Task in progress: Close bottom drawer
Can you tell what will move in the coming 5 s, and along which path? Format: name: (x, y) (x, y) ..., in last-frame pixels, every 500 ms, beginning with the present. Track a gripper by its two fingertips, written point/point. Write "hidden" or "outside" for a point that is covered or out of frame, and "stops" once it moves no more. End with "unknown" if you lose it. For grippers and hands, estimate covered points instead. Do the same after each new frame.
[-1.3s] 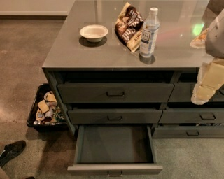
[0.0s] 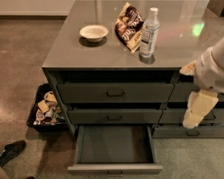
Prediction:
robot gripper with yellow fingers: (181, 71)/(188, 126) (175, 92)/(180, 145) (169, 113)/(172, 164) (164, 127)/(165, 177) (162, 129)/(160, 176) (160, 131)/(156, 176) (157, 134)/(155, 176) (153, 145)/(153, 178) (149, 159)/(150, 176) (146, 169)/(146, 174) (143, 170)/(144, 174)

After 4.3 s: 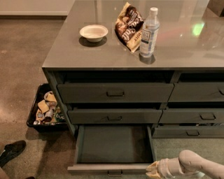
dark gray drawer with metal handle: (115, 149) (115, 148) (115, 147) (115, 146) (115, 143) (115, 139) (115, 135) (114, 132) (114, 130) (114, 128) (114, 126)
robot gripper with yellow fingers: (147, 169)/(147, 173) (144, 170)/(144, 174) (142, 171)/(142, 174) (139, 170)/(139, 173) (137, 166)/(137, 168) (135, 163)/(136, 165) (134, 159)/(135, 161) (132, 153)/(132, 156) (130, 149)/(130, 151) (129, 144)/(129, 146) (128, 140)/(129, 143)

